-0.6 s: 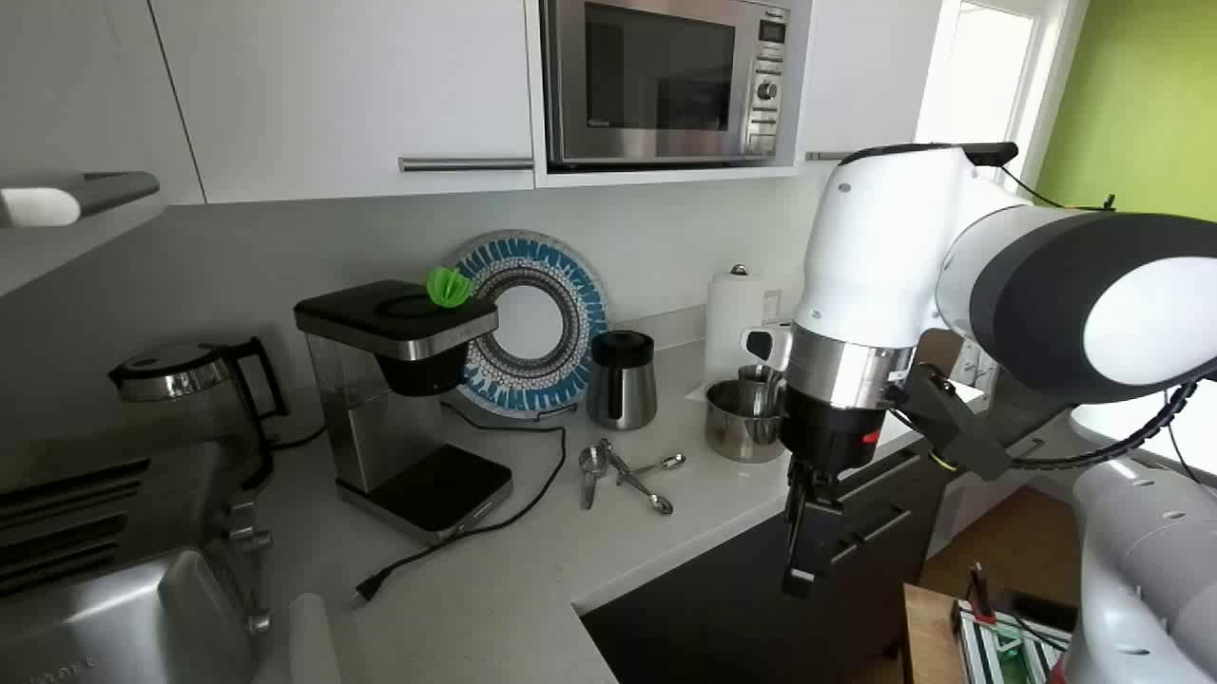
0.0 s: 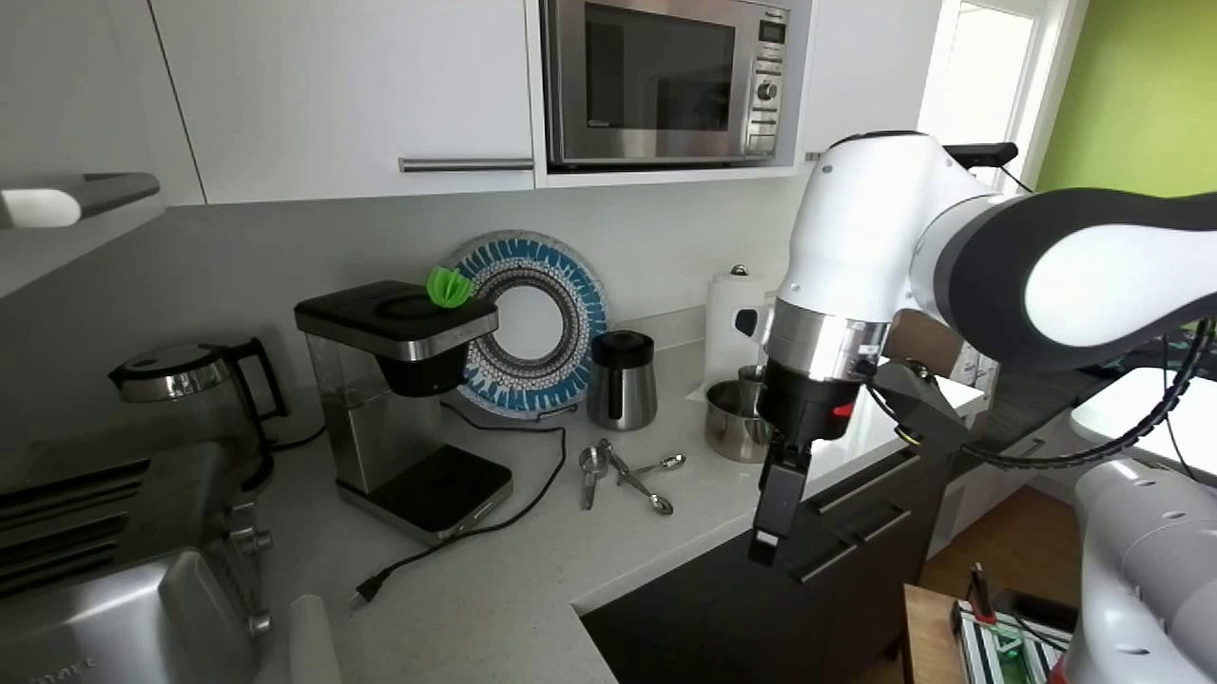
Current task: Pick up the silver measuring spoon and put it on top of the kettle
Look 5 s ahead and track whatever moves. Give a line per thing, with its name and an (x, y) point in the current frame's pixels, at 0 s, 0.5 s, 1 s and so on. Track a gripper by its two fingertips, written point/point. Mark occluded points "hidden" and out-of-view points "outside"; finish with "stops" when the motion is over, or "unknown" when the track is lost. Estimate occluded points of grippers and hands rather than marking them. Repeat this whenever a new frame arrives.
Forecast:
gripper: (770, 506)/(760, 558) (715, 461)/(685, 494) (706, 450)/(661, 470) (705, 466)/(652, 479) (639, 472)/(579, 469) (618, 464)/(569, 450) (625, 452)/(583, 433) (625, 461)/(582, 444) (621, 456)/(577, 440) (614, 450)/(570, 438) (617, 460)/(572, 449)

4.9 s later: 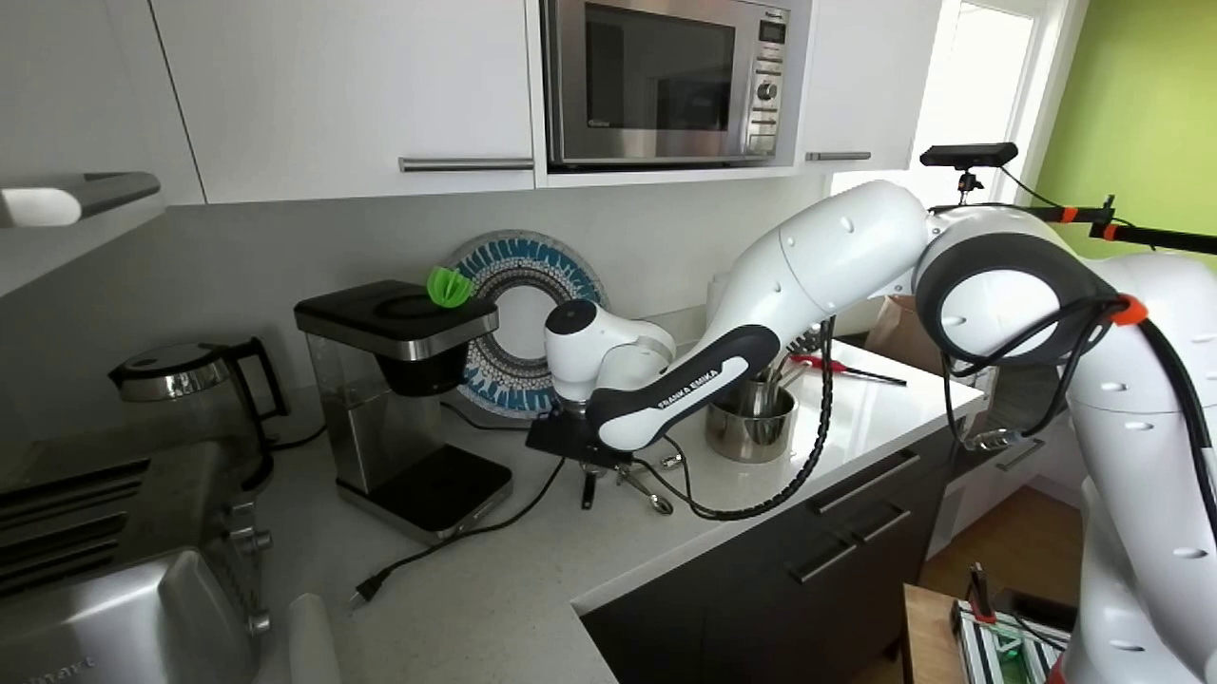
silver measuring spoon: (590, 473) (597, 450) (605, 428) (613, 405) (620, 383) (628, 360) (631, 341) (624, 328) (618, 324) (614, 331) (610, 336)
gripper: (617, 459)/(572, 448) (609, 462)/(579, 455) (612, 444)/(585, 437) (633, 401)/(609, 387) (633, 385)/(612, 367) (642, 356)/(629, 336) (650, 344)/(641, 324) (650, 325)/(640, 305) (642, 331)/(631, 312) stops

